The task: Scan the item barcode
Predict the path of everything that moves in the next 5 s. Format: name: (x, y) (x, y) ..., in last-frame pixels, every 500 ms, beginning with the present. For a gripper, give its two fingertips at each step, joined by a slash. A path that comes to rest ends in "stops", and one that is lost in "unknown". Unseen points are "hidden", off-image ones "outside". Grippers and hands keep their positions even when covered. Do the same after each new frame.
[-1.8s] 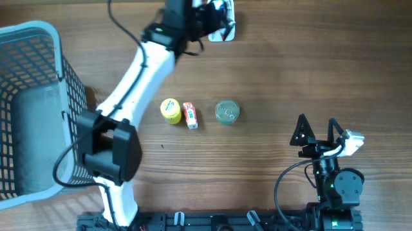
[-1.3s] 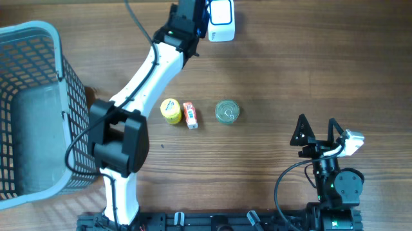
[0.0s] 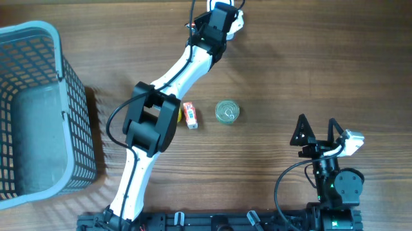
black and red snack packet: (203, 25) (202, 26) (196, 21) (195, 19) (199, 10) (239, 47) (265, 88) (260, 106) stops
robot's left gripper: (209, 18)/(209, 18) (210, 22)/(210, 23) (203, 14)/(203, 14) (202, 14)/(202, 14) (203, 6)/(203, 6) (251, 47)/(251, 47) (272, 76)/(272, 76) (275, 97)/(282, 103) (171, 18)/(211, 30) (166, 27)/(204, 38) outside
robot's right gripper: (302, 116)/(330, 119) (302, 116)/(330, 119) (302, 116)/(330, 119) (302, 116)/(330, 119) (302, 116)/(330, 119) (302, 116)/(330, 119) (304, 131)/(332, 136) (315, 146)/(335, 163) (275, 101)/(282, 126) (264, 101)/(269, 115) (257, 103)/(261, 115)

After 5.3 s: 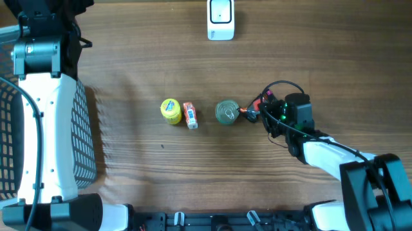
black and red snack packet: (260, 106) (271, 102) (392, 105) (394, 102) stops
robot's left gripper: outside (51, 5)/outside (144, 24)/(184, 21) (145, 37)/(188, 34) (16, 8)/outside outside outside/(3, 25) stops
robot's right gripper: (260, 106)/(262, 112) (274, 100)/(275, 100) (401, 104)/(401, 105) outside/(405, 127) (281, 90)/(303, 112) (256, 124)/(288, 133) (217, 95)/(245, 107) (214, 102)/(227, 129) (219, 99)/(223, 127) (225, 101)/(228, 125) (220, 109)/(238, 119)

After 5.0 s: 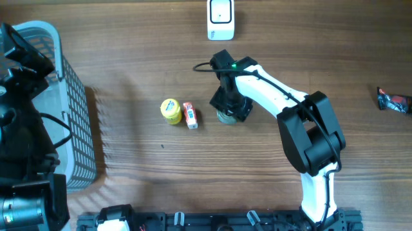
green tin can: (227, 112) (235, 117) (234, 117) (229, 112) (228, 106) (224, 94) (220, 82) (223, 43) (217, 13) hidden hidden
robot's left gripper: outside/(4, 26) outside/(10, 24) outside/(10, 24) outside/(10, 24) outside/(11, 25) outside/(11, 25) outside/(11, 25) outside/(27, 22) stops
robot's right gripper: (220, 109)/(238, 119) (225, 123)/(251, 112) (222, 124)/(249, 134) (220, 106)/(236, 123) (213, 115)/(231, 125) (212, 132)/(231, 146) (209, 114)/(226, 125) (217, 43)/(237, 45) (209, 8)/(229, 1) (206, 5)/outside (207, 8)/(227, 1)

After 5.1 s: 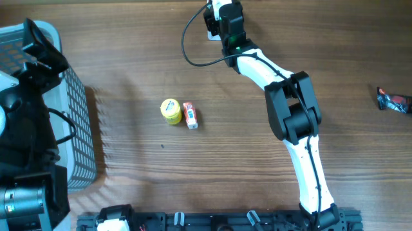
black and red snack packet: (395, 101) (395, 101) (395, 101) (399, 112) (395, 122) stops
green tin can: hidden hidden (398, 60) (409, 107) (411, 126) stops
robot's left gripper: outside/(27, 22) outside/(27, 22) outside/(26, 21) outside/(26, 21) outside/(22, 22) outside/(18, 20) outside/(18, 20) outside/(23, 18) outside/(21, 16) outside/(23, 15) outside/(25, 14)
robot's right gripper: (209, 8)/(229, 1) outside (371, 40)/(397, 48) (408, 103)/outside outside (251, 65)/(284, 61) (213, 108)/(220, 86) (213, 96)/(211, 66) (199, 120)/(191, 93) (197, 127)/(189, 101) (191, 130)/(185, 104)

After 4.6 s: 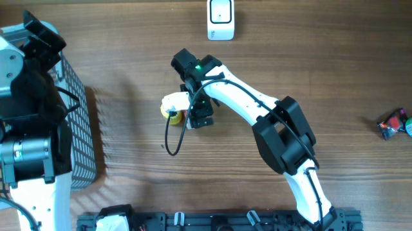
small red and white box: (190, 116) hidden hidden (202, 110) (202, 109) (202, 108) (203, 109) (205, 111) (208, 110) (213, 104) (234, 102)
robot's left gripper: outside/(25, 14) outside/(25, 14) outside/(25, 14) outside/(24, 13) outside/(24, 13) outside/(25, 13) outside/(34, 11) outside/(34, 11) outside/(34, 11) outside/(38, 11) outside/(38, 11)
robot's right gripper: (197, 127)/(189, 101) (189, 129)/(185, 106) (189, 129)/(186, 111) (197, 114)/(197, 90) (196, 85)/(221, 69) (208, 81)/(235, 95) (195, 95)/(218, 105) (203, 104)/(214, 108) (210, 106)/(213, 107) (215, 94)/(219, 95) (241, 90)/(245, 92)

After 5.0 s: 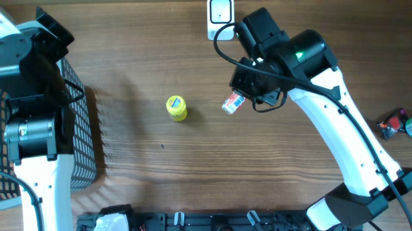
small red and white box: (234, 102) (229, 85) hidden hidden hidden (231, 60) (239, 73) (240, 74) (237, 68) (223, 38) (209, 8)
robot's left gripper: outside/(38, 11) outside/(38, 11) outside/(38, 11) outside/(39, 11) (1, 42)/(40, 13) (10, 40)/(48, 13) (11, 40)/(49, 12) (11, 40)/(49, 12) (11, 40)/(49, 12) (12, 40)/(49, 12) (16, 39)/(52, 12)
robot's right gripper: (241, 90)/(245, 92) (239, 75)/(243, 78) outside (175, 11)/(176, 7) (202, 30)/(202, 26) (234, 54)/(236, 56) (237, 58)/(262, 65) (227, 74)/(242, 51) (225, 83)/(240, 63) (231, 79)/(238, 70) (201, 6)/outside

